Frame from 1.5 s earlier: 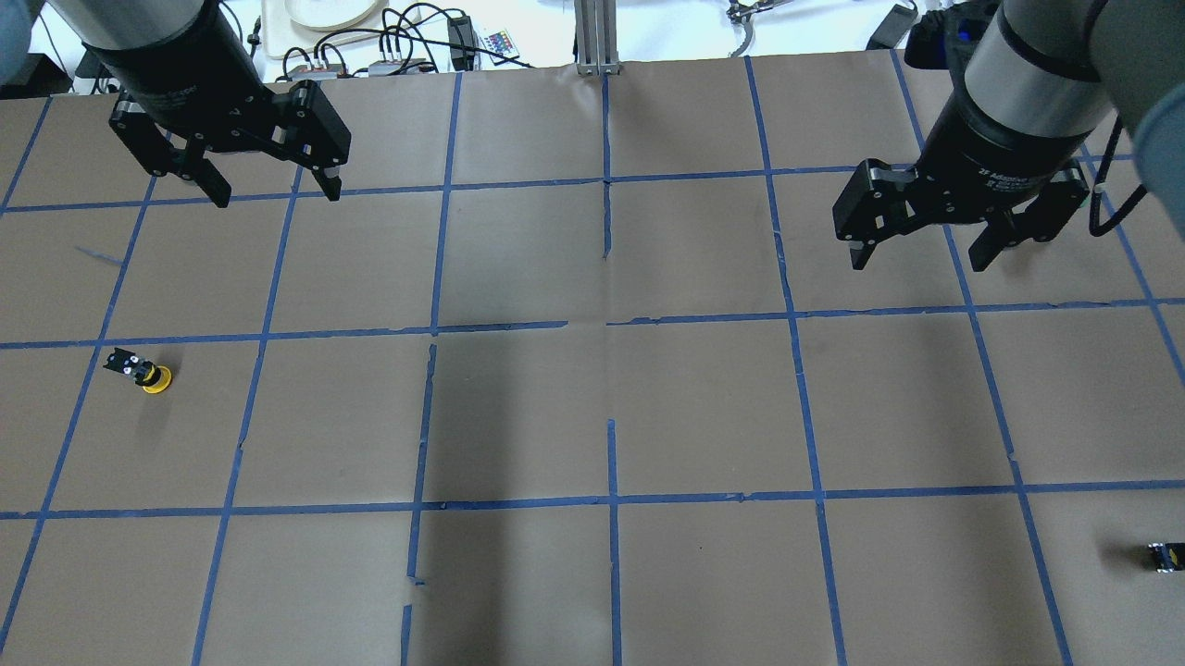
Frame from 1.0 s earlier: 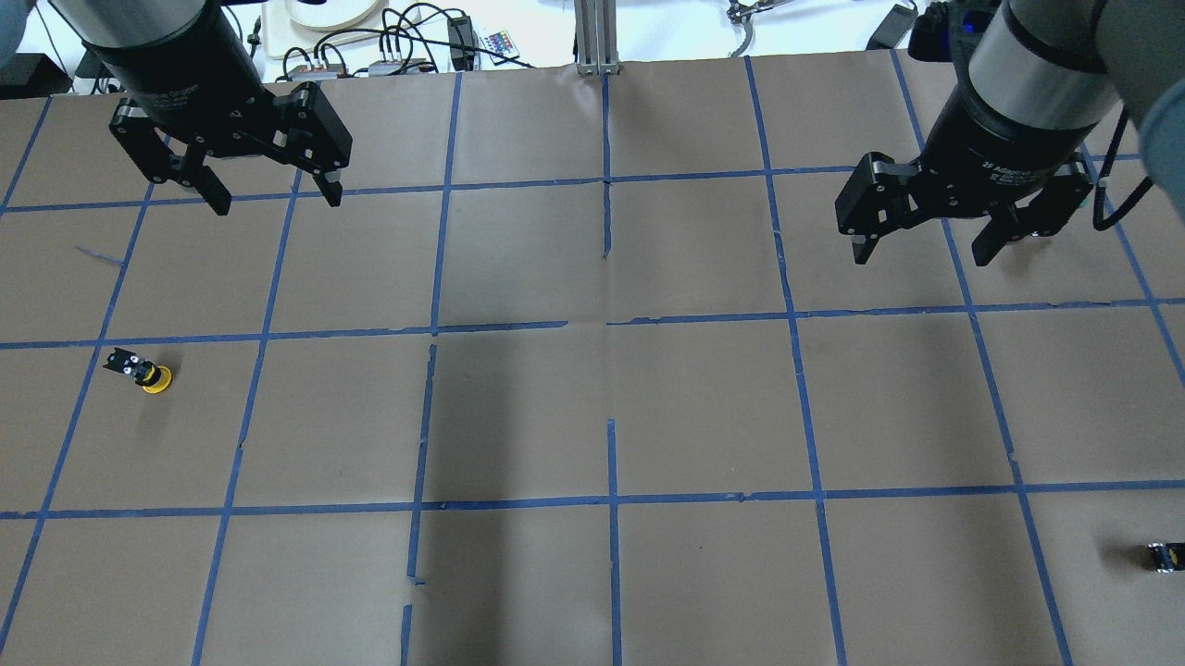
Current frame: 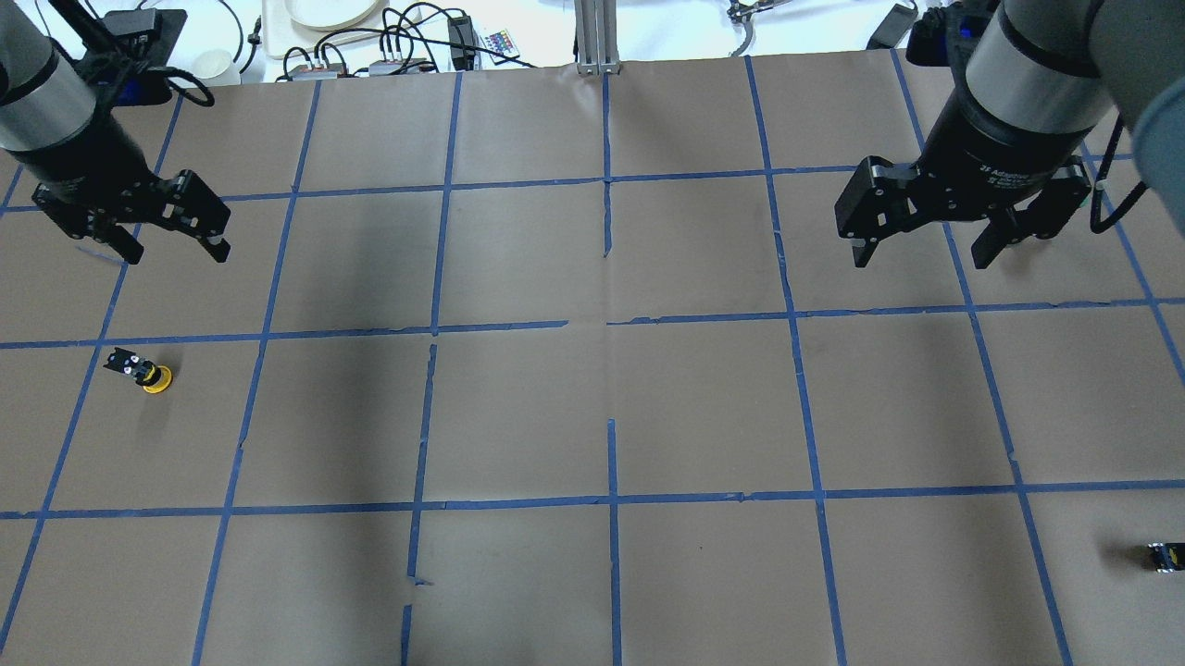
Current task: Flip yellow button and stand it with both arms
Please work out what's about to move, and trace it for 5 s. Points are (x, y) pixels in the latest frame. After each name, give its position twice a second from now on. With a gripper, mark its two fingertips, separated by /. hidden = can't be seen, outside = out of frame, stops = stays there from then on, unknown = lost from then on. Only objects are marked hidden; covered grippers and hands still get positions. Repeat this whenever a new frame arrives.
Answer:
yellow push button: (139, 372) (139, 372) (139, 372) (139, 372) (139, 372) (139, 372) (137, 369) (197, 362) (298, 354) (467, 309) (598, 245)
robot's left gripper: (139, 257)/(220, 256) (84, 289)/(149, 298) (81, 324)/(137, 343) (102, 348)/(153, 368) (104, 352)/(153, 371) (113, 355)/(146, 369) (114, 353)/(137, 362) (126, 350)/(149, 358) (244, 351)/(262, 352) (440, 306)/(453, 295) (585, 248)/(593, 222)
robot's right gripper: (862, 259)/(971, 261) (862, 262)/(971, 264) (862, 264)/(972, 265) (862, 264)/(971, 266) (863, 264)/(973, 265) (863, 263)/(973, 264) (864, 263)/(974, 265) (867, 259)/(977, 261) (865, 256)/(974, 262) (850, 195)/(935, 253) (799, 151)/(845, 244)

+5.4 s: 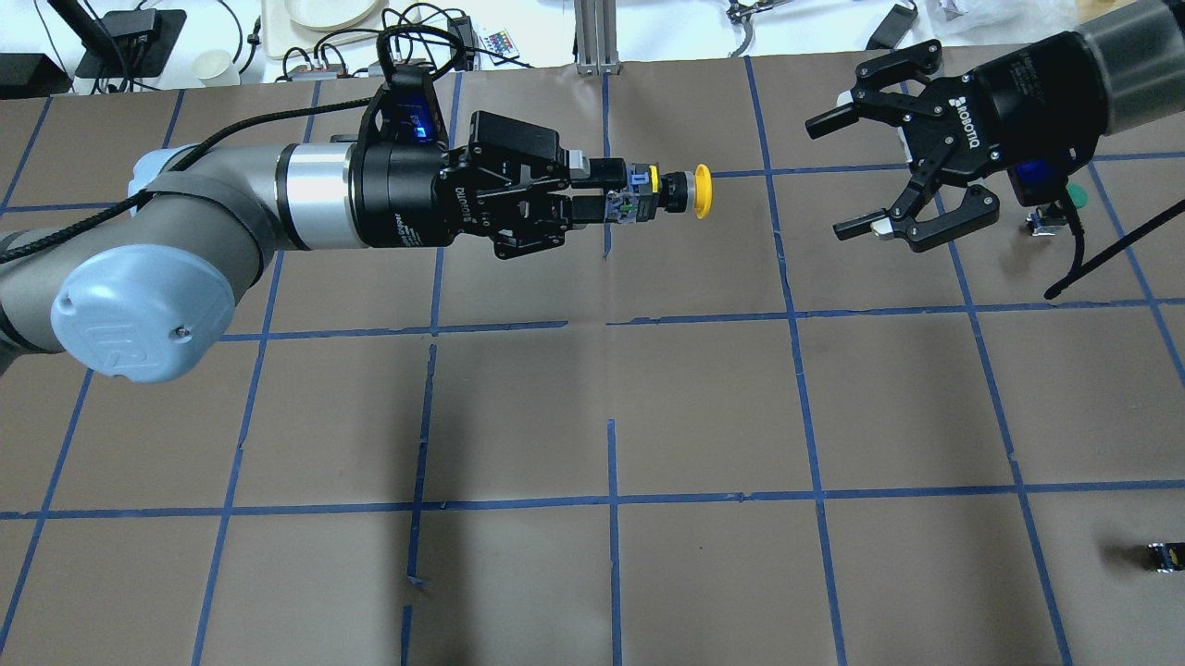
yellow push button: (657, 192) (665, 192) (670, 192) (672, 191) (672, 191) (673, 192) (674, 192) (674, 191) (674, 191) (677, 183) (748, 224)
robot's left gripper: (626, 207)/(629, 176) (635, 205)/(637, 172) (640, 207)/(642, 174) (640, 206)/(642, 172) (641, 206)/(643, 172) (641, 207)/(644, 174) (642, 208)/(645, 174) (642, 208)/(645, 174) (642, 209)/(645, 173) (626, 217)/(631, 126) (563, 226)/(579, 143)
robot's right gripper: (805, 135)/(831, 229) (788, 112)/(802, 207) (748, 150)/(762, 249) (734, 142)/(746, 242) (724, 132)/(732, 230) (704, 144)/(714, 242) (700, 153)/(711, 245) (692, 174)/(696, 218) (693, 170)/(697, 213) (696, 166)/(700, 210) (757, 198)/(768, 243)

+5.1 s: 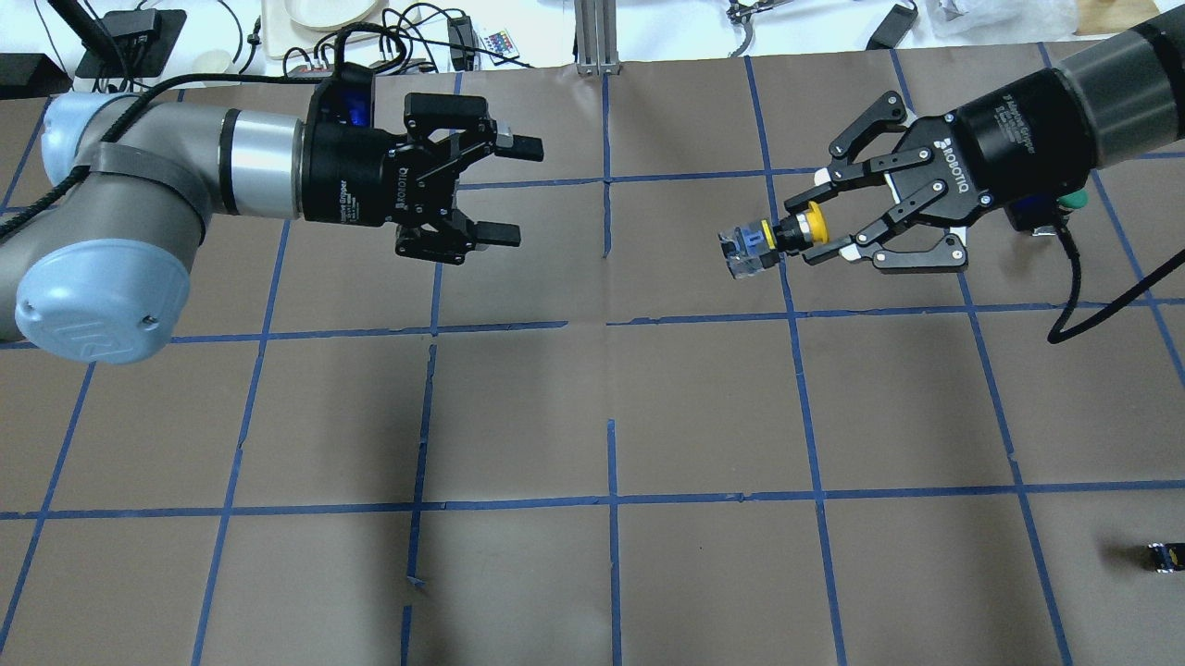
yellow push button: (772, 239) (896, 302) (1024, 324) (1094, 324) (1131, 319) (1144, 311) (1131, 307) (1107, 309) (1104, 314) (1098, 322) (1094, 326)
robot's left gripper: (529, 231)/(549, 154) (399, 276)/(456, 235) (300, 241)/(388, 234) (274, 202)/(369, 202) (251, 195)/(345, 187) (251, 199)/(345, 191) (255, 205)/(348, 195) stops
robot's right gripper: (783, 212)/(798, 256) (894, 276)/(928, 307) (1016, 300)/(1056, 310) (1084, 308)/(1114, 297) (1134, 319)/(1150, 295) (1150, 316)/(1156, 289) (1138, 315)/(1138, 286) (1115, 317)/(1112, 288) (1113, 321)/(1108, 292) (1105, 330)/(1100, 302) (1103, 330)/(1097, 302)

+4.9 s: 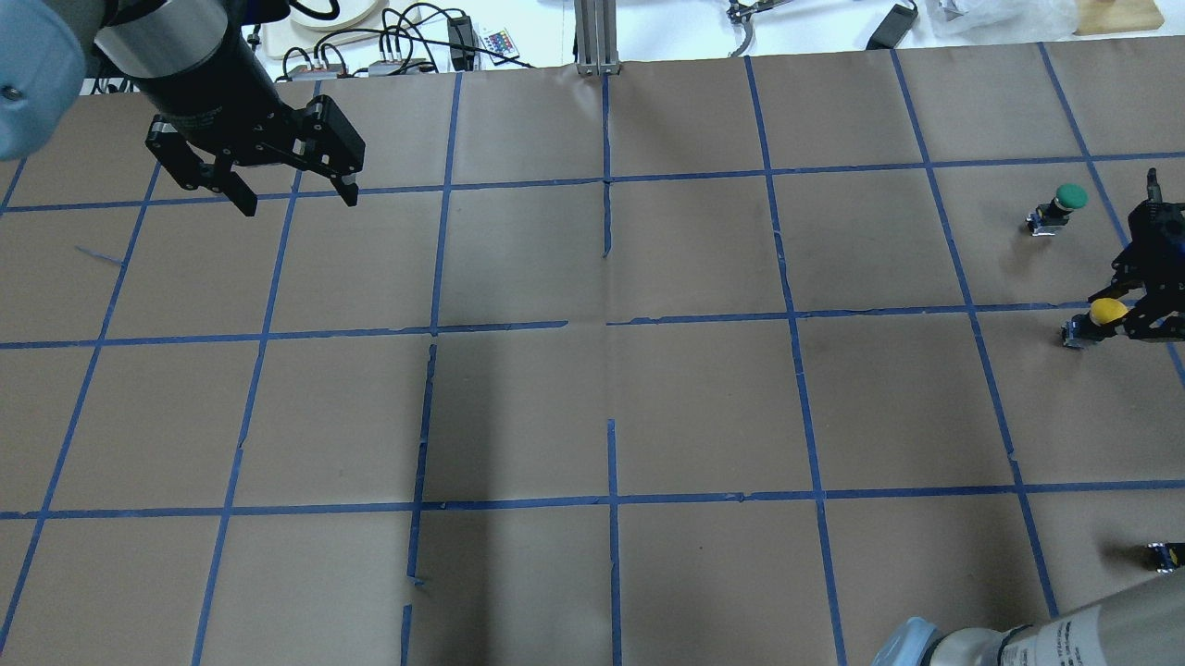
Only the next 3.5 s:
robot's right gripper: (1102, 331)/(1097, 303) (1111, 338)/(1101, 285) (1126, 330)/(1121, 268) (1137, 307)/(1163, 249) (1055, 277)/(1130, 248) (936, 271)/(1030, 267) (858, 288)/(963, 297) (842, 313)/(951, 321)

